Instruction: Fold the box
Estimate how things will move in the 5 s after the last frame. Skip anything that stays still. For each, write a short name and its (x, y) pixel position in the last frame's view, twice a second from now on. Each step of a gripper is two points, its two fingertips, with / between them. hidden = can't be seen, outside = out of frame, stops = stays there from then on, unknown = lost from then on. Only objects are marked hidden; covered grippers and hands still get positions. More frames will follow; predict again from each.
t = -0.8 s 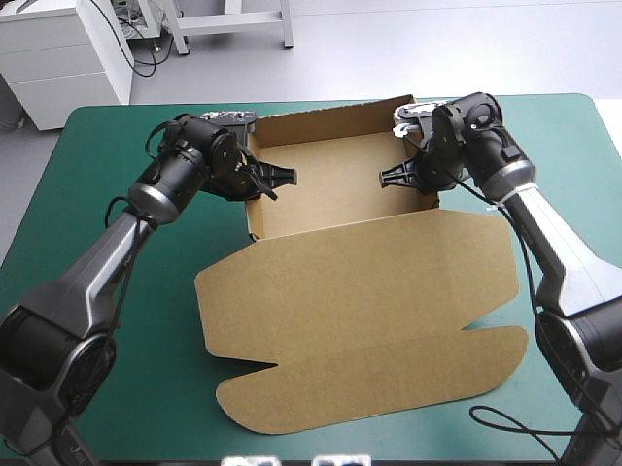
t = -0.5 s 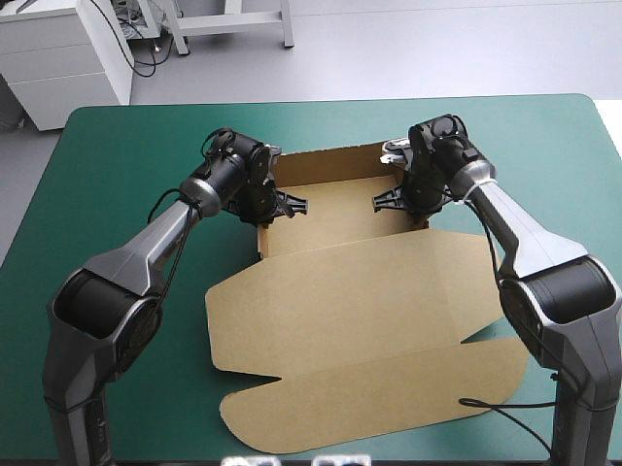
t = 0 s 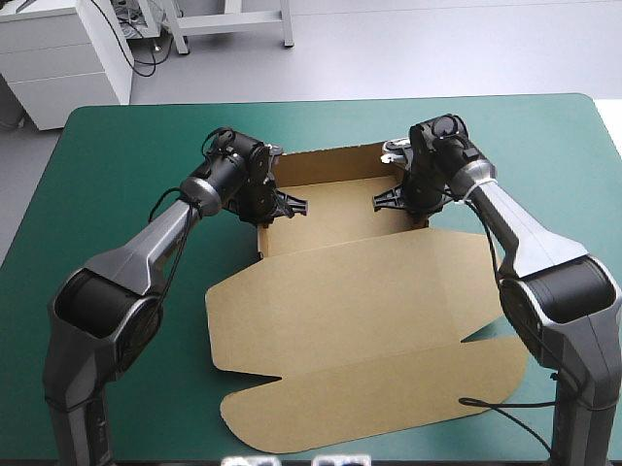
brown cardboard box: (357, 301) (362, 303) (358, 299) (358, 299) (358, 299) (358, 299) (360, 303) (387, 271) (482, 207) (544, 215) (545, 229)
left gripper: (259, 219)/(270, 219) (251, 216)/(289, 222) (239, 156)/(276, 162) (199, 97)/(238, 119) (140, 237)/(154, 251) (123, 330)/(127, 338) (128, 349)/(133, 355) (122, 345)/(127, 351) (119, 342)/(124, 347) (126, 342)/(131, 348) (128, 343)/(133, 349)
right gripper: (409, 214)/(420, 213) (389, 208)/(433, 202) (398, 151)/(442, 145) (398, 139)/(442, 134) (400, 172)/(443, 164) (397, 203)/(439, 194) (401, 212)/(424, 206) (439, 177)/(448, 175) (560, 128)/(565, 128) outside (614, 184)/(620, 196)

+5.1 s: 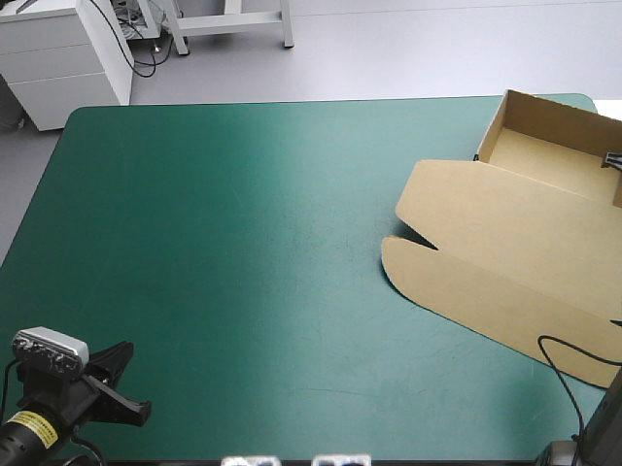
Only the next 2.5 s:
left gripper: (128, 343)/(133, 349) (127, 345)/(132, 351) (134, 350)/(139, 356) (136, 350)/(141, 357) (136, 350)/(141, 357) (145, 354)/(150, 360)
right gripper: (614, 184)/(620, 196) outside (512, 158)/(554, 155) (519, 225)/(562, 224) (528, 291)/(539, 291) (539, 326)/(548, 326)

